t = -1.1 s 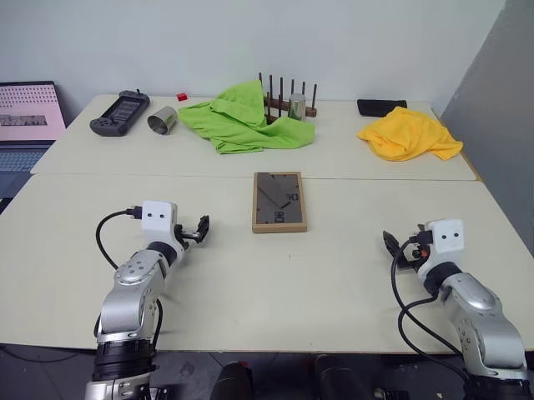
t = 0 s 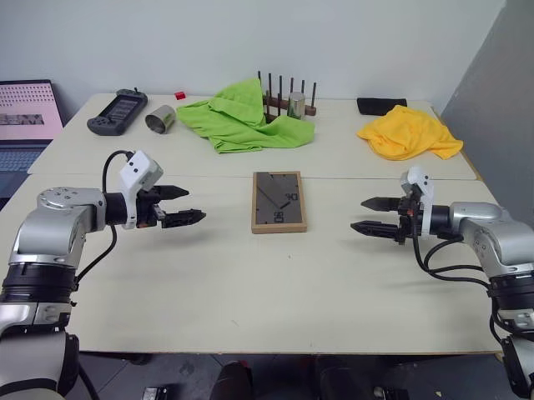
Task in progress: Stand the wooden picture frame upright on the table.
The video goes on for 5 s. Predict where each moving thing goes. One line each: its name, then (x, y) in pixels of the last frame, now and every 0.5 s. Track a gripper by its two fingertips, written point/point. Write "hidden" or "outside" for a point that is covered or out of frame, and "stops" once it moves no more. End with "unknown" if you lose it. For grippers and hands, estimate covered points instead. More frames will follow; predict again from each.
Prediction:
wooden picture frame: (279, 202) (279, 202) (279, 203) (284, 212) (295, 232) (305, 252) (305, 255) (305, 255) (287, 255) (273, 249) (277, 231)
left gripper: (206, 214)/(189, 193) (224, 205)/(214, 193) (240, 201)/(242, 196) (255, 219)/(256, 215) (263, 241)/(265, 238) (272, 263)/(274, 260) (270, 259)/(268, 258) (271, 253)/(264, 256) (276, 265)/(267, 268) (274, 264)/(269, 267) (269, 246)/(264, 251)
right gripper: (350, 225)/(360, 203) (324, 214)/(333, 202) (306, 204)/(310, 204) (309, 213)/(312, 214) (322, 230)/(324, 232) (334, 248)/(336, 250) (333, 250)/(335, 253) (332, 252)/(335, 255) (317, 255)/(319, 258) (305, 253)/(308, 255) (307, 232)/(312, 231)

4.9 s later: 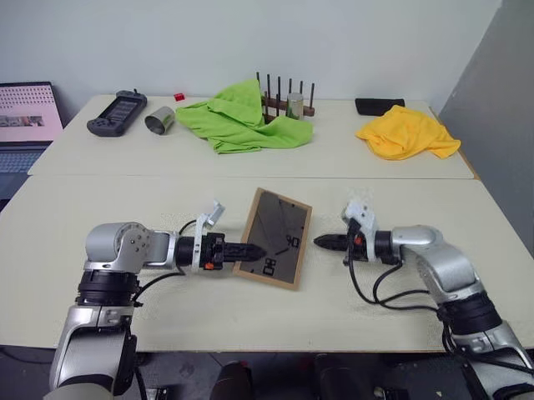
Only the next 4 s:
wooden picture frame: (275, 238) (285, 202) (286, 192) (287, 199) (287, 207) (287, 212) (288, 213) (295, 161) (286, 194)
left gripper: (267, 252)/(262, 257) (278, 221)/(272, 226) (279, 212)/(274, 217) (280, 217)/(275, 222) (278, 223)/(273, 228) (278, 225)/(273, 230) (268, 212)/(259, 221) (237, 209)/(214, 197) (233, 214)/(207, 200)
right gripper: (313, 241)/(316, 242) (284, 198)/(295, 186) (279, 201)/(293, 179) (287, 202)/(297, 190) (293, 192)/(299, 200) (300, 187)/(300, 206) (302, 193)/(301, 207) (295, 192)/(300, 182) (289, 217)/(295, 209)

